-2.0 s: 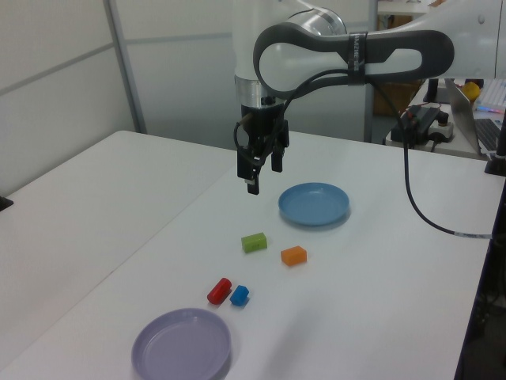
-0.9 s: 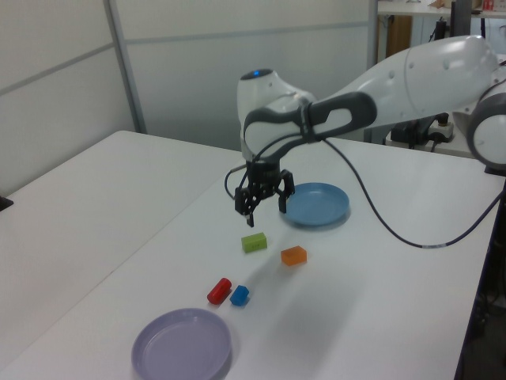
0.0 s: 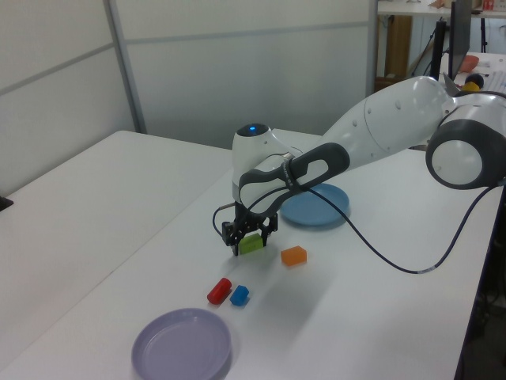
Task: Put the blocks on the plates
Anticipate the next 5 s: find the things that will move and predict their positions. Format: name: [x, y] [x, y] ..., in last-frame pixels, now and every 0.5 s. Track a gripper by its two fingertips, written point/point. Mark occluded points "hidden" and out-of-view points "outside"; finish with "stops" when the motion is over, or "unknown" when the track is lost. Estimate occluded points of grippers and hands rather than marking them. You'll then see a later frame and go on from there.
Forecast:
green rectangular block: [251, 244] [252, 217] [298, 184] [311, 204] stops
orange rectangular block: [294, 256] [294, 256] [294, 256] [294, 256] [294, 256] [294, 256] [297, 255] [300, 255] [298, 257] [301, 256] [298, 230]
gripper: [263, 244]/[237, 253] [262, 219]/[241, 225] [307, 184]/[289, 191] [319, 205]/[302, 212] [323, 195]/[299, 207] [311, 213]/[283, 224] [311, 244]/[285, 256] [305, 251]/[279, 263] [312, 252]/[290, 271] [312, 253]/[302, 263] [297, 217]/[288, 222]

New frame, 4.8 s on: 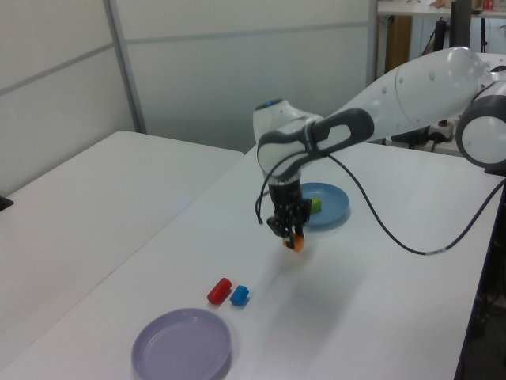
orange rectangular block: [294, 242] [304, 214] [312, 198] [317, 204] [319, 212] stops
red cylinder block: [220, 291] [220, 291] [220, 291] [220, 291] [220, 291] [220, 291] [220, 291] [220, 291] [221, 291] [217, 283] [202, 292]
gripper: [300, 241]/[292, 247] [314, 197]/[305, 201] [318, 200]/[309, 204] [321, 194]/[302, 202] [283, 207]/[259, 220] [246, 244]/[224, 262] [235, 268]/[216, 291] [234, 270]/[215, 294] [228, 275]/[210, 299] [224, 283]/[211, 300] [209, 271]/[194, 288]

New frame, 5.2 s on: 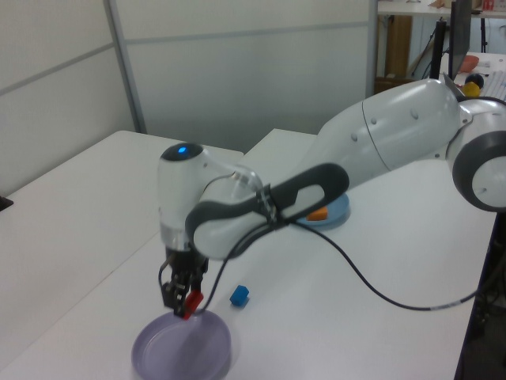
red cylinder block: [191, 305] [187, 327] [191, 340] [193, 344] stops
small blue block: [240, 296] [240, 296] [240, 296] [240, 296] [240, 296] [233, 293] [217, 287] [186, 318] [187, 326] stops
gripper: [195, 294]/[180, 313] [190, 319]/[175, 342] [197, 314]/[176, 346] [224, 272]/[205, 301] [246, 272]/[234, 301] [248, 287]/[242, 302] [229, 280]/[223, 292] [191, 315]/[182, 329] [187, 315]/[171, 337] [212, 259]/[188, 287] [278, 186]/[256, 212]

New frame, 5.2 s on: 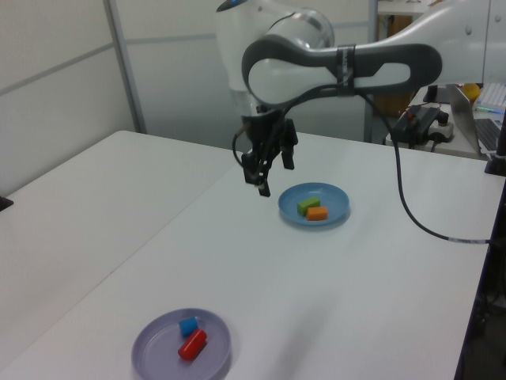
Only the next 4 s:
gripper: [289, 170]/[266, 195] [290, 164]/[266, 185] [294, 163]/[269, 180] [293, 160]/[269, 178] [291, 157]/[273, 175] stops

